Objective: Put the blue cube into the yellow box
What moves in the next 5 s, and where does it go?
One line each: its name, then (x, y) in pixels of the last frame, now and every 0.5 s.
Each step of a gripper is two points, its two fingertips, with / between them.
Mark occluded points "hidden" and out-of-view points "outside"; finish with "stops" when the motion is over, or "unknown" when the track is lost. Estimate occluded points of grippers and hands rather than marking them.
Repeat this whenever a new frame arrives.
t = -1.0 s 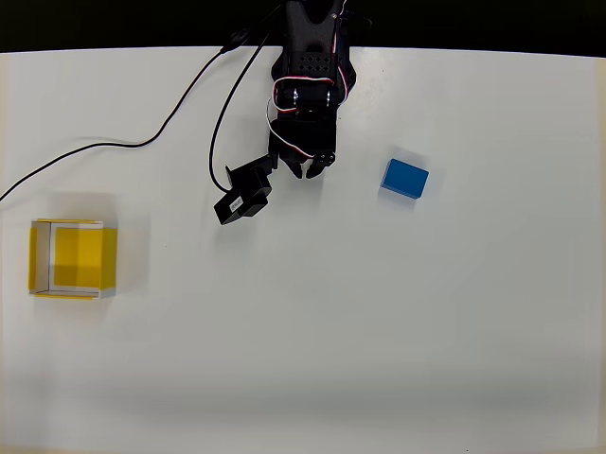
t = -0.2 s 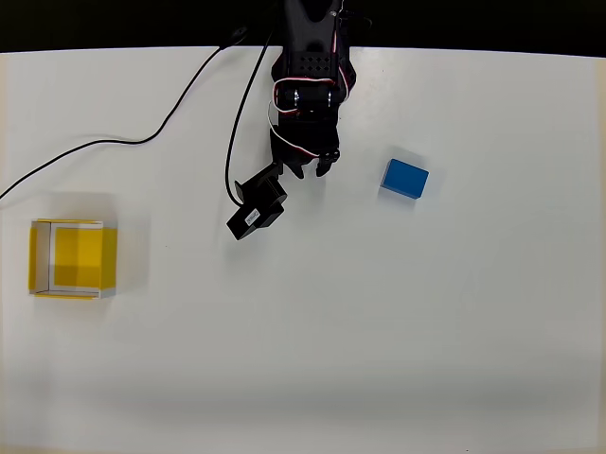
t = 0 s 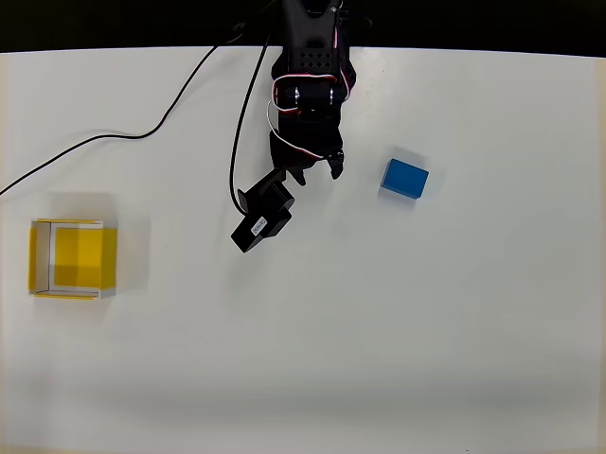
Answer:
blue cube: (404, 179) (404, 179) (404, 179) hidden (404, 179) (398, 189) (387, 206) (376, 223) (294, 222) (163, 210) (58, 206)
gripper: (306, 186)/(330, 181) (350, 203)/(398, 181) (391, 201)/(429, 167) (399, 201)/(432, 165) (394, 187)/(423, 150) (392, 189)/(420, 152) (389, 195)/(409, 169) (383, 216)/(399, 199) (306, 283)/(329, 274) (137, 240)/(161, 252) (42, 202)/(61, 223)

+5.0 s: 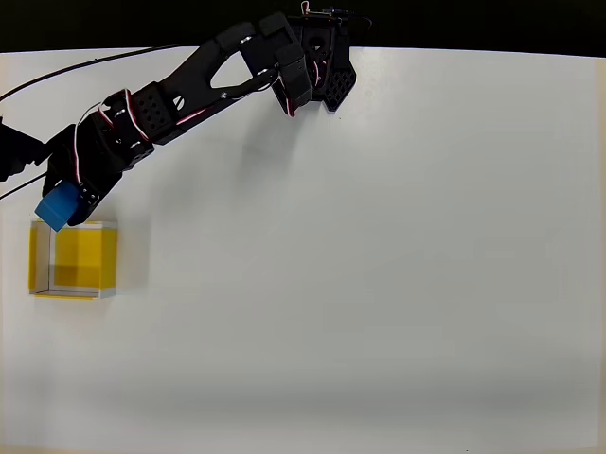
blue cube: (58, 206) (25, 250) (49, 268) (61, 264) (62, 274) stops
gripper: (42, 202)/(61, 223) (5, 247)/(24, 269) (33, 264)/(52, 283) (48, 260)/(66, 277) (44, 258)/(70, 282) (42, 290)/(63, 308) (178, 284)/(188, 289) (249, 234)/(250, 234) (287, 201)/(288, 201) (293, 181)/(293, 181) (295, 176)/(295, 176)

